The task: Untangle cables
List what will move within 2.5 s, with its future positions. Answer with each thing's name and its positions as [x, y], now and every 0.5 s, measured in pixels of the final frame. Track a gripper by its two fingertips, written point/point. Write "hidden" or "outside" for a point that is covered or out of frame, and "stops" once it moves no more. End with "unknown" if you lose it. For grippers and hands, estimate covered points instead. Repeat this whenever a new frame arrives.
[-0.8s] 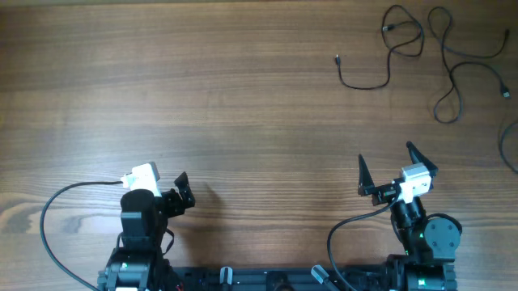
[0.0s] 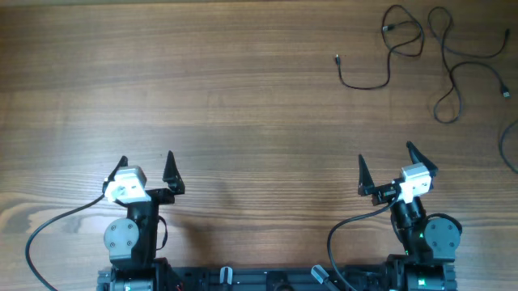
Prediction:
robot's right gripper: [361, 155]/[406, 143] [361, 155]/[406, 143] [364, 153]/[408, 143] [384, 145]/[424, 149] [376, 148]/[420, 146] [376, 148]/[420, 146]

